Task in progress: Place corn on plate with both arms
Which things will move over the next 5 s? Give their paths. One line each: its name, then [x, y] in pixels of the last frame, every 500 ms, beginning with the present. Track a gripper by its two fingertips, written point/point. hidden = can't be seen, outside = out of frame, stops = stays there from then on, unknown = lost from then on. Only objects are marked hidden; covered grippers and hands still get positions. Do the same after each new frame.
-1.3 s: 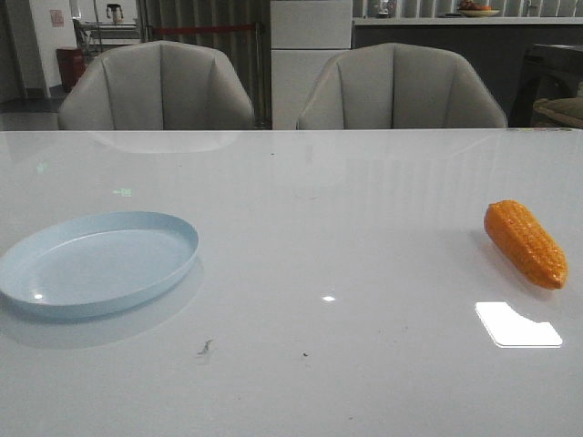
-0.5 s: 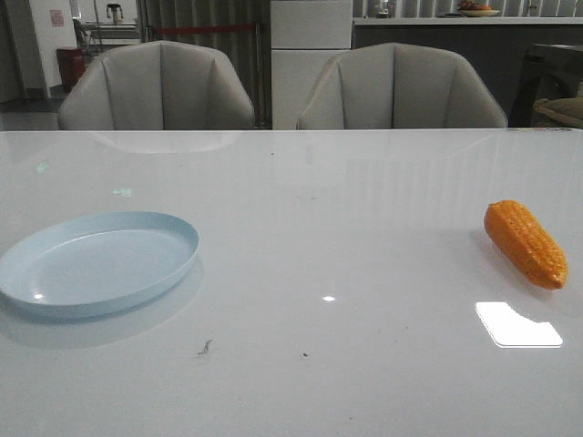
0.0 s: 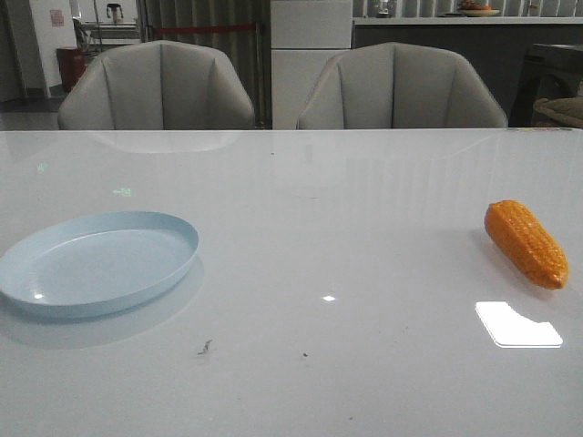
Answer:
robot's left gripper: outside outside outside outside outside outside outside outside outside/[25, 229] [13, 265]/[45, 267] [26, 268]/[40, 269]

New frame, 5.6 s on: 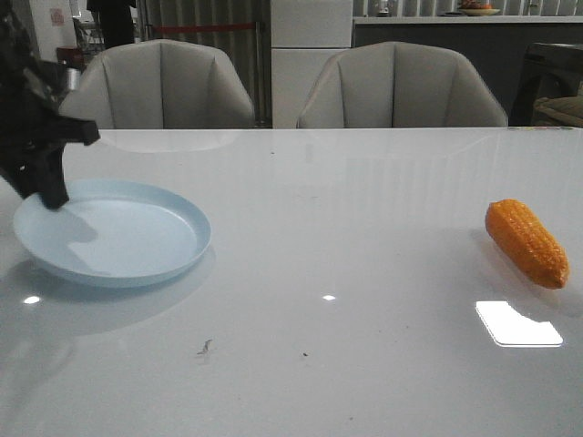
light blue plate: [112, 233] [207, 122] [263, 196] [306, 260] [303, 266] stops
robot's left gripper: [38, 212]/[49, 212] [135, 123]/[144, 120] [228, 177]/[238, 175] [232, 246]/[241, 245] [213, 236]/[250, 234] [176, 88]/[213, 92] outside outside outside outside outside
robot's right gripper: outside outside outside outside outside outside outside outside outside [510, 145]/[574, 150] [493, 230]/[553, 233]

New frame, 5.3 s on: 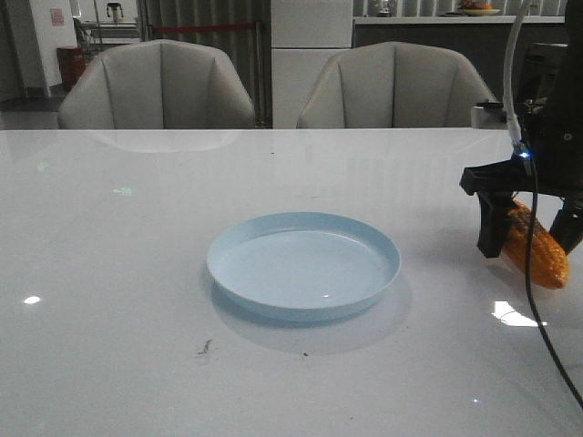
orange corn cob: [527, 244] [530, 234] [434, 137] [361, 191] [322, 248] [322, 255] stops
robot's right gripper: [491, 258]/[547, 261] [495, 243]/[541, 244] [401, 138]/[439, 136] [296, 214]/[334, 205] [289, 271]/[331, 258] [266, 210]/[315, 200] outside outside outside outside outside

